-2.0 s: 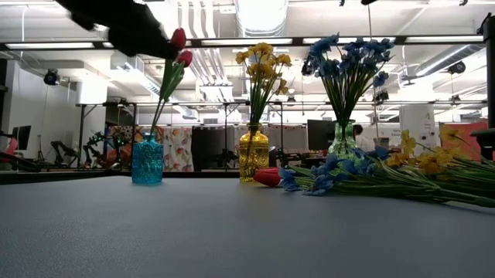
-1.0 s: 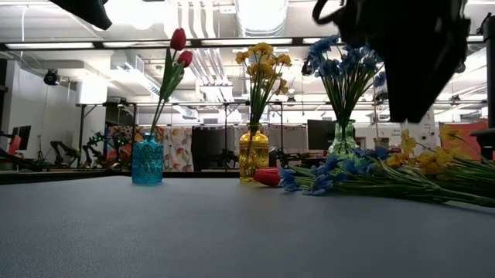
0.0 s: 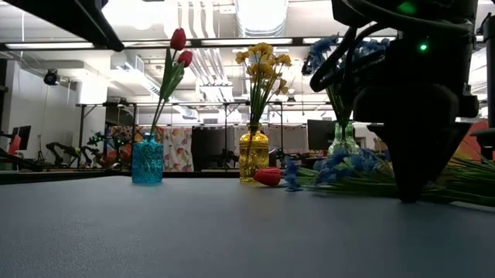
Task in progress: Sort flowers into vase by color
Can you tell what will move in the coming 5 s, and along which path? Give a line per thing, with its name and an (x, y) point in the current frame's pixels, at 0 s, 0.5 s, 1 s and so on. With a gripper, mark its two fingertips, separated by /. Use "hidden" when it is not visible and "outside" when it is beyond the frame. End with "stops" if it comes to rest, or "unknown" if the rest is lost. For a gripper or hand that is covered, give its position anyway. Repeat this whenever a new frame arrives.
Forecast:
blue flower bunch: (370, 178) (354, 176) (335, 118) (322, 63) (330, 25) (321, 18) (308, 19) (295, 20) (277, 24) (260, 29) (256, 32)
robot's left gripper: (120, 48)/(105, 44) (126, 65)/(113, 61) (132, 78)/(120, 77) (142, 57)/(131, 52) outside outside outside outside outside outside (277, 0)/outside
robot's right gripper: (410, 207)/(427, 193) (403, 203)/(409, 199) (380, 148)/(382, 148) (343, 72)/(345, 73) outside outside outside outside outside outside outside

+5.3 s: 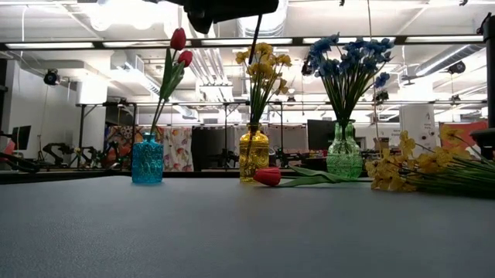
blue flower bunch: (256, 34) hidden hidden (332, 19) (335, 24) (334, 32) (331, 39) (330, 43) (332, 46) (333, 49) (336, 55)
robot's left gripper: (275, 4)/(275, 3) (266, 4)/outside (227, 1)/outside (201, 19)/(203, 13) (199, 22)/(201, 17) (198, 24)/(200, 20) stops
robot's right gripper: outside outside (321, 7)/(322, 8) (327, 35)/(328, 35) (332, 42)/(334, 42) (328, 54)/(330, 53) (325, 63)/(327, 62) (324, 65)/(326, 65) (328, 71)/(330, 71) (330, 77)/(332, 76) (333, 84)/(335, 84)

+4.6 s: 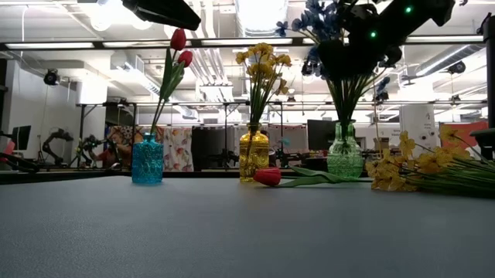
blue flower bunch: (333, 50) (337, 56) (336, 56) (334, 56) (333, 56) (336, 53) (337, 59) (340, 67) (343, 74) (341, 77) (340, 77)
robot's right gripper: (331, 78)/(332, 78) (334, 85)/(335, 85) (333, 86)/(335, 86) (323, 77)/(335, 75) (320, 71)/(333, 70) (328, 71)/(331, 71) (332, 81)/(333, 81) (337, 90)/(338, 90) (339, 94)/(341, 94) (330, 92)/(341, 90) (332, 87)/(346, 86)

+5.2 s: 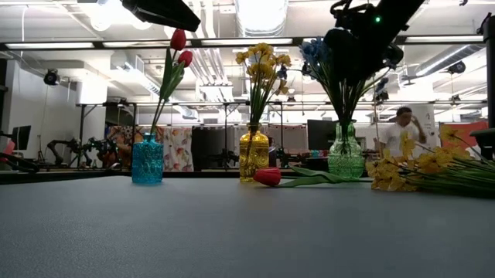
yellow flower bunch: (436, 167) (436, 167) (436, 167) (436, 167) (436, 167) (434, 168) (421, 169) (421, 160) (421, 95) (412, 27) (351, 13)
yellow flower bunch: (449, 163) (449, 163) (449, 163) (449, 163) (449, 163) (447, 164) (436, 167) (436, 165) (436, 162) (430, 163) (428, 164)
robot's left gripper: (196, 28)/(198, 24) (196, 28)/(198, 24) (196, 28)/(198, 24) (194, 32)/(195, 28) (194, 31)/(196, 27) (194, 31)/(196, 26) (194, 31)/(196, 26) (194, 31)/(196, 27) (194, 32)/(196, 27) (194, 32)/(196, 27) (199, 22)/(196, 12)
robot's right gripper: (331, 84)/(345, 84) (335, 72)/(351, 75) (349, 39)/(365, 51) (398, 10)/(413, 33) (461, 109)/(475, 110) (480, 189)/(490, 179) (453, 195)/(461, 192) (472, 175)/(472, 175) (465, 90)/(465, 91) (464, 1)/(464, 5) outside

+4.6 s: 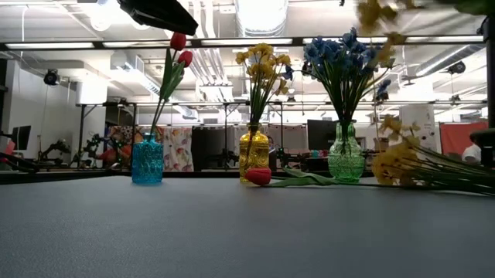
yellow flower bunch: (410, 14) (336, 13) (258, 23) (240, 32) (247, 40) (250, 47) (252, 55) (252, 58) (251, 62) (250, 65) (250, 69)
robot's left gripper: (194, 32)/(196, 27) (201, 15)/(197, 3) (188, 40)/(182, 34) (170, 63)/(162, 60) (169, 65)/(163, 64) stops
robot's right gripper: outside outside outside outside (243, 24)/(244, 24) (246, 33)/(248, 33) (248, 43)/(249, 43) (247, 51)/(248, 51) (245, 64)/(246, 64) (246, 72)/(247, 72) (247, 77)/(248, 77)

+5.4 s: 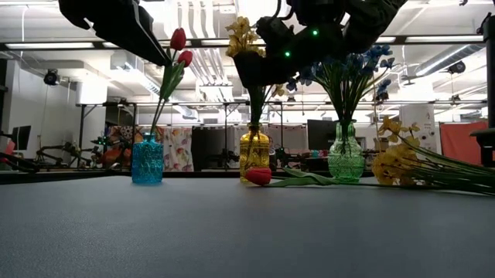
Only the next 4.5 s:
robot's right gripper: (248, 83)/(249, 83) (249, 87)/(250, 87) (250, 89)/(251, 89) (250, 88)/(251, 87) (244, 87)/(254, 85) (241, 82)/(255, 80) (241, 68)/(256, 67) (241, 25)/(256, 31) (263, 56)/(276, 71) (414, 105)/(426, 119)

